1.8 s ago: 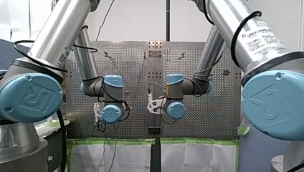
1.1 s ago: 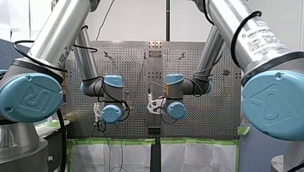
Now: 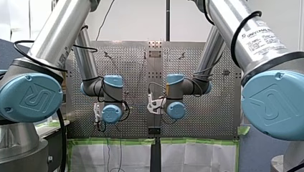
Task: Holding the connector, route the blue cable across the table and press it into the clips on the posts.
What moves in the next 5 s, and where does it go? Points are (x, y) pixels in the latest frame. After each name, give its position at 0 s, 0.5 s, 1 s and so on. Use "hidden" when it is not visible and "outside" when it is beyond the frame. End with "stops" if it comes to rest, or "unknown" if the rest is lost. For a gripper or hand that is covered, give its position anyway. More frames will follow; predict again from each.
blue cable: (120, 138) (118, 137) (119, 138) (119, 138) (119, 138) (119, 138) (119, 138) (119, 139) (118, 137) (117, 133) (116, 128)
robot's left gripper: (124, 104) (124, 104) (124, 104) (124, 104) (124, 104) (124, 104) (124, 104) (124, 106) (122, 112) (125, 109) (122, 99)
robot's right gripper: (162, 102) (162, 102) (162, 102) (162, 102) (162, 102) (162, 102) (162, 102) (164, 105) (166, 114) (163, 110) (153, 89)

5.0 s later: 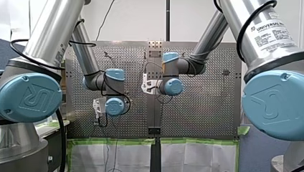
blue cable: (116, 128) (112, 124) (107, 120) (104, 116) (102, 113) (101, 113) (98, 113) stops
robot's left gripper: (122, 99) (117, 85) (111, 73) (108, 61) (104, 51) (103, 50) (99, 51) (98, 52) (96, 52) (97, 50) (97, 53)
robot's right gripper: (153, 89) (148, 72) (145, 71) (140, 64) (138, 58) (135, 57) (132, 53) (130, 51) (128, 52) stops

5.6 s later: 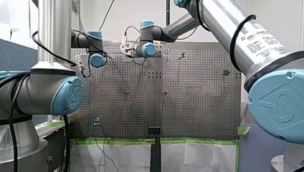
blue cable: (97, 114) (99, 114) (101, 115) (103, 115) (105, 115) stops
robot's left gripper: (97, 54) (98, 56) (96, 56) (97, 58) (97, 58) (98, 59) (100, 57) (107, 55) (111, 52) (114, 51) (114, 56)
robot's right gripper: (128, 53) (130, 53) (132, 51) (132, 52) (132, 53) (131, 57) (131, 58) (133, 58) (134, 58) stops

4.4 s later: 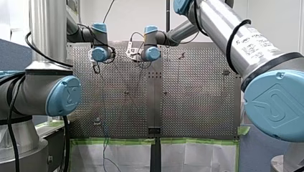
blue cable: (105, 113) (105, 113) (105, 113) (108, 113) (111, 112) (111, 109) (108, 108) (108, 107) (108, 104) (107, 101) (108, 99)
robot's left gripper: (113, 51) (114, 55) (113, 57) (111, 60) (111, 69) (112, 78) (113, 83) (115, 90) (116, 93) (117, 94) (117, 88)
robot's right gripper: (135, 59) (136, 59) (136, 59) (135, 60) (136, 68) (138, 78) (139, 84) (140, 89) (143, 91) (145, 92) (150, 91)

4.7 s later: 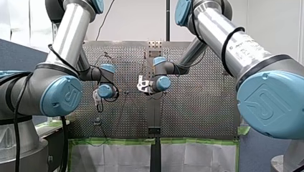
blue cable: (107, 100) (108, 98) (108, 97) (108, 96) (109, 95) (110, 94) (111, 92) (112, 91) stops
robot's left gripper: (117, 92) (116, 88) (116, 88) (116, 91) (117, 92) (120, 88) (131, 88) (138, 91) (137, 89) (137, 93) (136, 94)
robot's right gripper: (146, 92) (151, 89) (153, 88) (153, 88) (153, 88) (153, 89) (157, 89) stops

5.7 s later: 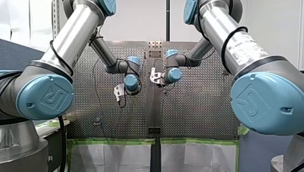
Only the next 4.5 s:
blue cable: (114, 89) (114, 87) (115, 85) (116, 83) (117, 81) (117, 82) (118, 81) (118, 80) stops
robot's left gripper: (135, 90) (137, 81) (137, 69) (136, 59) (136, 51) (136, 55) (136, 56) (131, 54) (132, 59) (132, 59)
robot's right gripper: (159, 84) (159, 72) (160, 67) (160, 55) (161, 51) (161, 51) (163, 53) (165, 53) (169, 54) (171, 54)

